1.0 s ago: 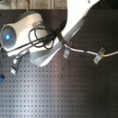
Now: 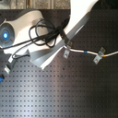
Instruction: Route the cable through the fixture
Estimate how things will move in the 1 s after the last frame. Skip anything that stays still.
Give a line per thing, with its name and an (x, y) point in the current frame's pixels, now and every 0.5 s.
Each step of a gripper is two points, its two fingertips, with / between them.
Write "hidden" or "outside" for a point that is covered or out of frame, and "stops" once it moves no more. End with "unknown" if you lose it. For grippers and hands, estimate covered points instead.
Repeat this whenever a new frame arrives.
white cable with colored bands: (66, 48) (64, 48) (64, 48)
robot gripper: (26, 42)/(27, 39) (22, 42)/(24, 39) (24, 44)/(25, 41)

